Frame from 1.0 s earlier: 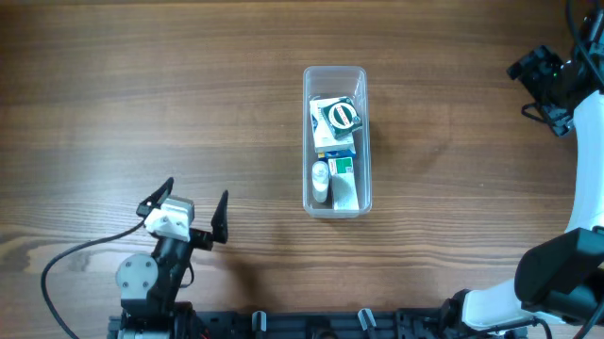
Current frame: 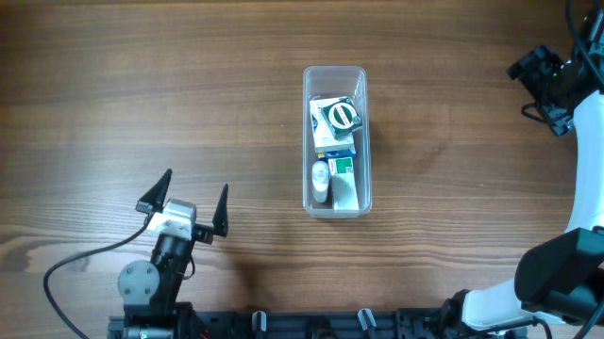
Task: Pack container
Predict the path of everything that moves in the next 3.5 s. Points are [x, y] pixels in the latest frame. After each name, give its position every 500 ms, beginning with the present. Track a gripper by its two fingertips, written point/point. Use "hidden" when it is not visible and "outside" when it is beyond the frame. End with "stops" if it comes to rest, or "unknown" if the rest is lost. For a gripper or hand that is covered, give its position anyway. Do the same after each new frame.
robot's right gripper: [518, 73]/[550, 112] [518, 73]/[550, 112] [519, 72]/[551, 112] [502, 85]/[547, 118] [439, 163]/[483, 164] [421, 177]/[469, 171] stops

